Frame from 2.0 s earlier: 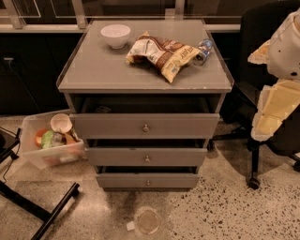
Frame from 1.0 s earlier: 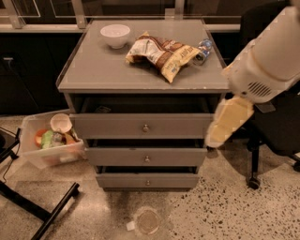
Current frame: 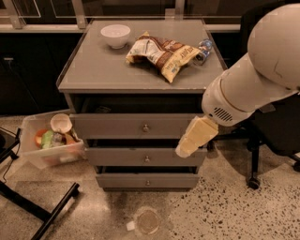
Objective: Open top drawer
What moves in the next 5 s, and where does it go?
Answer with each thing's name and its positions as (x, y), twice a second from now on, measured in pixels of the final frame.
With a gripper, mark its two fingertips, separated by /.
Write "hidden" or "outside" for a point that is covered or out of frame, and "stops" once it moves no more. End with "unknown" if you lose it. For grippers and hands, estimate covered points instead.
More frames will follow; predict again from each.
robot gripper with yellow fingers: (180, 155)/(204, 97) (171, 161)/(192, 111) (163, 165)/(183, 122) (159, 163)/(177, 124) (156, 160)/(173, 124) (152, 154)/(169, 120) (146, 143)/(164, 111) (143, 140)/(160, 110) (144, 136)/(157, 111) (146, 134)/(156, 114) (147, 134)/(156, 117)

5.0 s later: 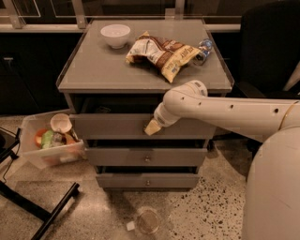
gray drawer with metal knob: (145, 107) (145, 109) (145, 110) (145, 110) (145, 112) (145, 113) (145, 113) (145, 113) (145, 114) stops
robot gripper with yellow fingers: (147, 134)/(156, 117) (149, 134)/(157, 119) (150, 135)/(157, 120) (151, 135)/(158, 121) (153, 134)/(158, 122) (154, 135)/(159, 124) (154, 135)/(159, 124) (155, 136)/(159, 125) (156, 137)/(160, 127) (156, 138)/(161, 128) (157, 139)/(162, 129)

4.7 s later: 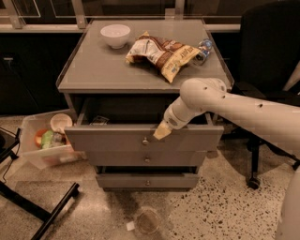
gray drawer with metal knob: (145, 116) (145, 117) (145, 118) (145, 118) (145, 120) (145, 120) (144, 121) (144, 121) (144, 124) (144, 131) (143, 143)
robot gripper with yellow fingers: (157, 138)/(161, 128) (157, 140)/(162, 130) (158, 142)/(162, 131) (158, 142)/(162, 132) (158, 143)/(163, 133) (158, 148)/(164, 130) (155, 161)/(166, 123) (159, 166)/(171, 120) (163, 166)/(173, 123) (167, 162)/(174, 133) (170, 161)/(174, 145)

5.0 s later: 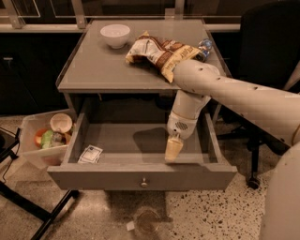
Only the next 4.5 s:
gray drawer with metal knob: (143, 143) (143, 144) (143, 144) (143, 144) (143, 144) (143, 144) (143, 144) (143, 146) (143, 152) (142, 156)
robot gripper with yellow fingers: (170, 161)/(174, 145) (170, 162)/(175, 147) (171, 162)/(175, 149) (171, 160)/(175, 150) (171, 158)/(175, 149) (170, 158)/(174, 149) (170, 161)/(174, 150) (170, 165)/(176, 147) (166, 172)/(178, 139) (163, 176)/(179, 134)

